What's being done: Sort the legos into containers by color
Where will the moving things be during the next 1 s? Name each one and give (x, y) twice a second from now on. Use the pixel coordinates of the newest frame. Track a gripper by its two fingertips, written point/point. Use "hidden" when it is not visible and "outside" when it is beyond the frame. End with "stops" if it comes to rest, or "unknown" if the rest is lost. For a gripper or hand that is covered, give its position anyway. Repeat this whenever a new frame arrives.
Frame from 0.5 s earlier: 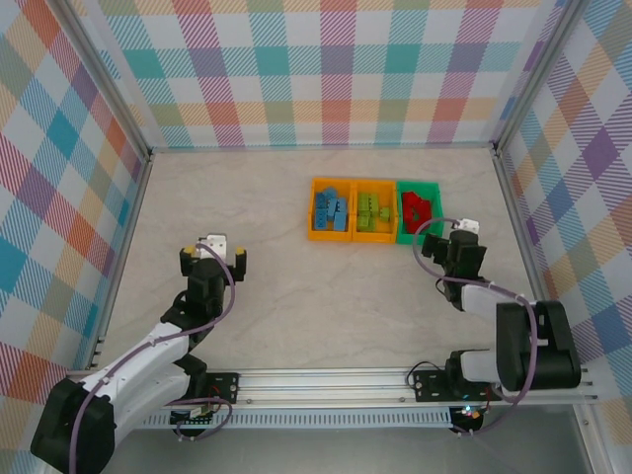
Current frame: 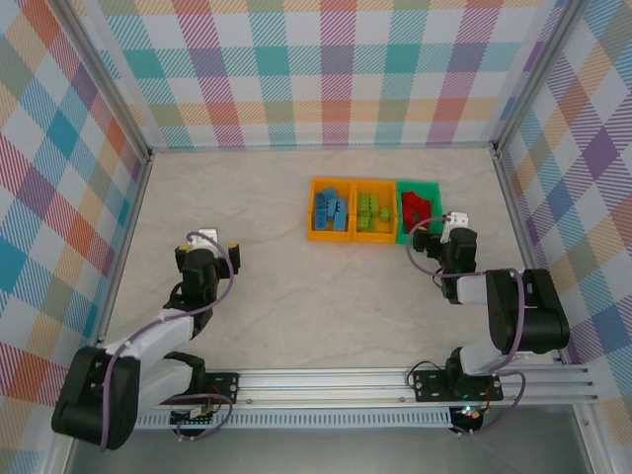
robot's left gripper: (191, 246)/(228, 245) (199, 234)/(232, 231) (198, 236)/(231, 233)

